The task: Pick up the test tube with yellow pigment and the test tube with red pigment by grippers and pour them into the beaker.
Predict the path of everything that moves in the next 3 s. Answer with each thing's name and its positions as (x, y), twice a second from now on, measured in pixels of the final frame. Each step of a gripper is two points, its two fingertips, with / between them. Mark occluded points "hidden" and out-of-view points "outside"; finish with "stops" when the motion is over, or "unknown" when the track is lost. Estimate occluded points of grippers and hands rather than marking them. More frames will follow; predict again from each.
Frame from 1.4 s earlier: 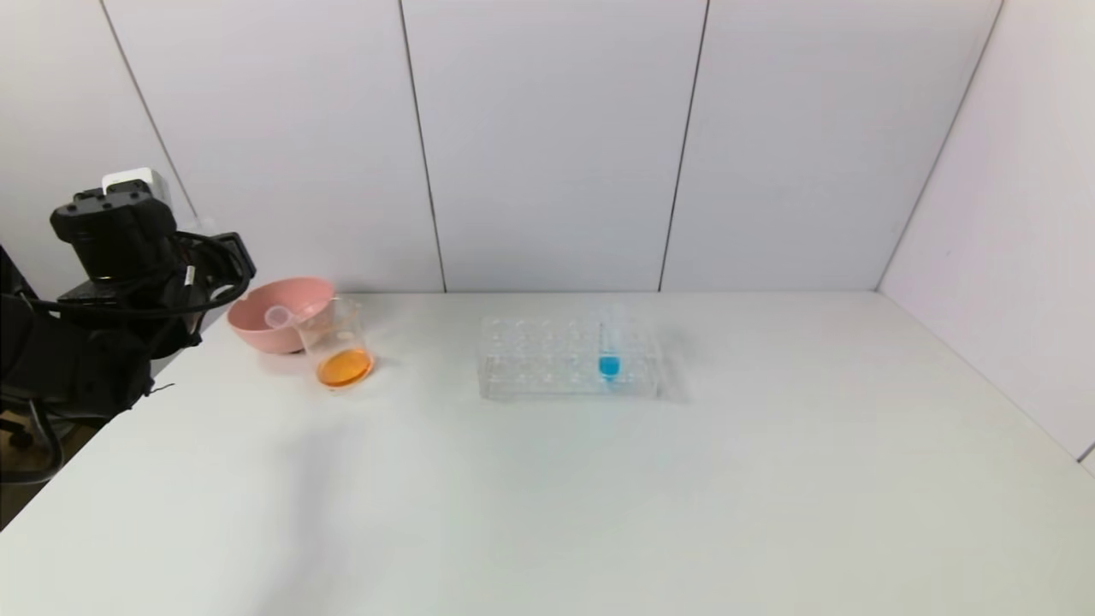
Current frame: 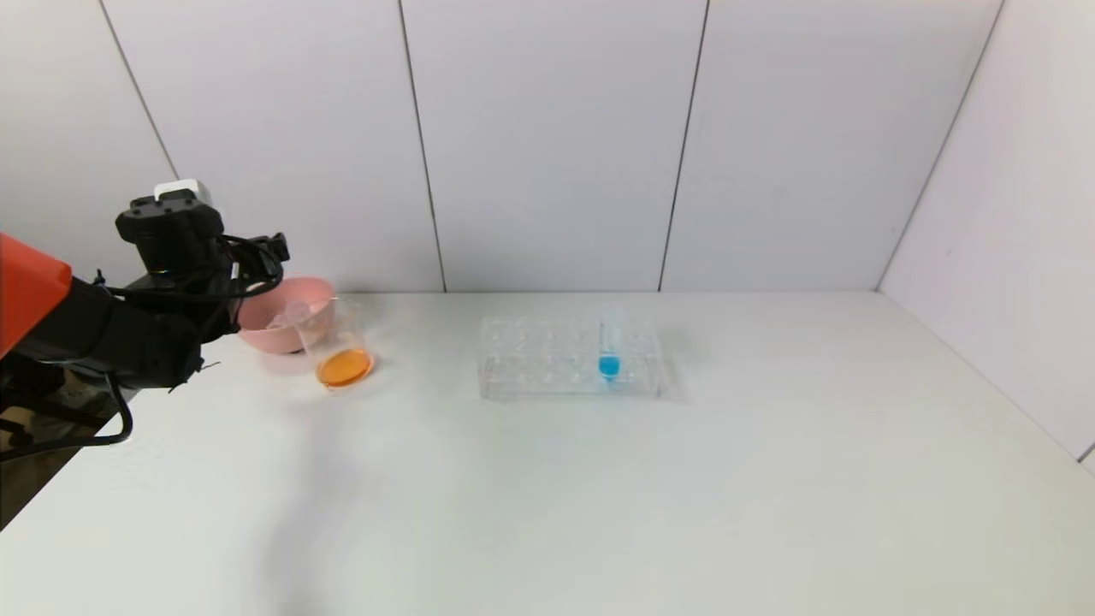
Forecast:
robot's left gripper: (202, 254)/(274, 237) (219, 232)/(303, 219) (131, 174)/(253, 185) outside outside outside outside

